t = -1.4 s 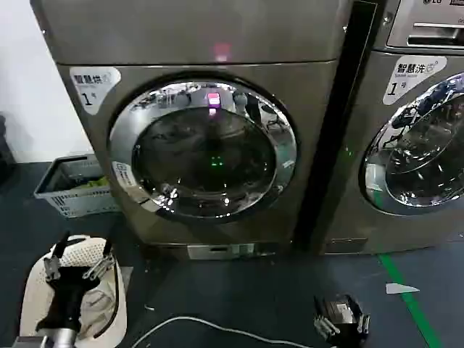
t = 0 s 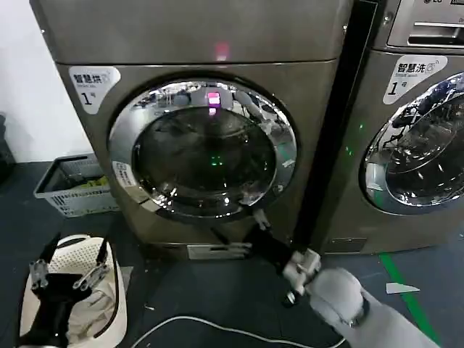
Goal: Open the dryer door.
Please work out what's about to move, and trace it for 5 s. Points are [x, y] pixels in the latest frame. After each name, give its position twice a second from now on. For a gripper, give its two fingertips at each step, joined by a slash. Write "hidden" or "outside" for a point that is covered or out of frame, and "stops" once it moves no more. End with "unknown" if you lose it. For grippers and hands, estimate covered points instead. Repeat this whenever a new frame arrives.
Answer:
round chrome-rimmed dryer door: [203, 149] [203, 149] [203, 149] [203, 149] [203, 149] [201, 151] [200, 153] [196, 158] [197, 181] [214, 212] [245, 228]
left gripper: [59, 233]/[107, 235] [59, 231]/[107, 234] [58, 231]/[107, 233] [57, 231]/[106, 233] [55, 231]/[104, 233] [47, 231]/[97, 233] [40, 231]/[90, 233] [32, 229]/[83, 231] [12, 216]/[62, 220] [51, 192]/[92, 203] [144, 201]/[185, 245]
right gripper: [212, 229]/[243, 205] [179, 213]/[208, 185] [159, 204]/[188, 175] [141, 194]/[170, 168] [130, 183]/[156, 157] [121, 192]/[145, 163] [111, 202]/[134, 168] [111, 220]/[125, 178] [138, 273]/[138, 221] [199, 323]/[192, 265] [296, 284]/[315, 238]

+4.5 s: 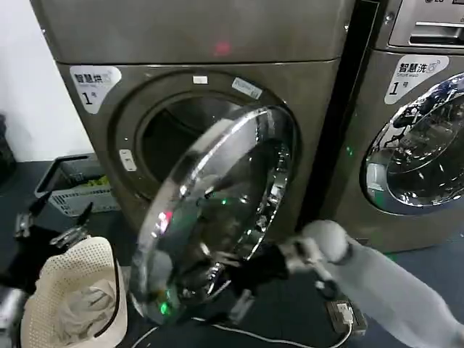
round chrome-rimmed dryer door: [214, 212] [245, 228] [283, 236] [368, 233] [388, 199] [385, 188] stops
left gripper: [51, 192]/[92, 203] [144, 201]/[185, 245] [225, 212]/[250, 246] [291, 208]/[313, 255] [355, 199]/[377, 238] [378, 188]/[395, 225] [311, 205]/[324, 231] [221, 228]/[231, 242] [116, 256]/[120, 264] [75, 262]/[77, 270] [66, 265]/[68, 273]
right gripper: [199, 323]/[192, 265] [296, 284]/[315, 238] outside outside outside outside outside outside outside outside outside

